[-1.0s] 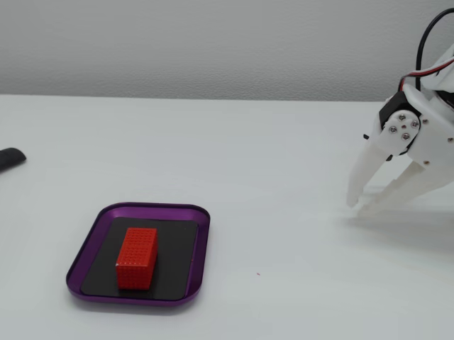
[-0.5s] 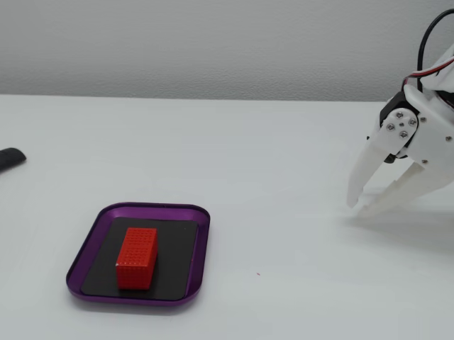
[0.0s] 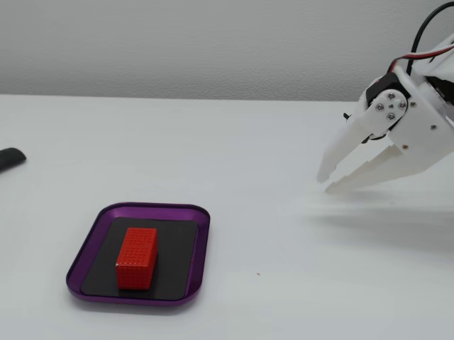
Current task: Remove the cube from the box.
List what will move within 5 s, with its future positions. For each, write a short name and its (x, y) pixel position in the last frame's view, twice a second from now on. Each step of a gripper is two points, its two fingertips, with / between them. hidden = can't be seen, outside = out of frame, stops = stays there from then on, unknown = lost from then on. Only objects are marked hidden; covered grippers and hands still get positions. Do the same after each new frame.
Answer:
red block: (137, 259) (137, 259) (137, 259) (137, 259) (137, 259) (139, 248) (144, 223) (187, 131) (273, 191) (289, 231) (284, 246)
white gripper: (321, 180)/(328, 191) (326, 167)/(335, 178) (211, 174)/(268, 193) (128, 210)/(208, 228) (96, 252)/(174, 264) (99, 256)/(165, 264) (116, 232)/(165, 239) (161, 136)/(208, 149) (252, 197)/(293, 205) (269, 231)/(311, 233) (267, 228)/(314, 232)

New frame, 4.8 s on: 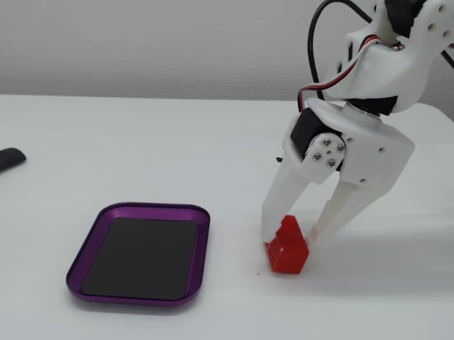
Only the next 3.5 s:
white gripper: (267, 240)/(311, 240) (267, 209)/(319, 220) (303, 188)/(344, 211) (322, 204)/(363, 225) (346, 217)/(363, 226) (353, 219)/(362, 226) stops

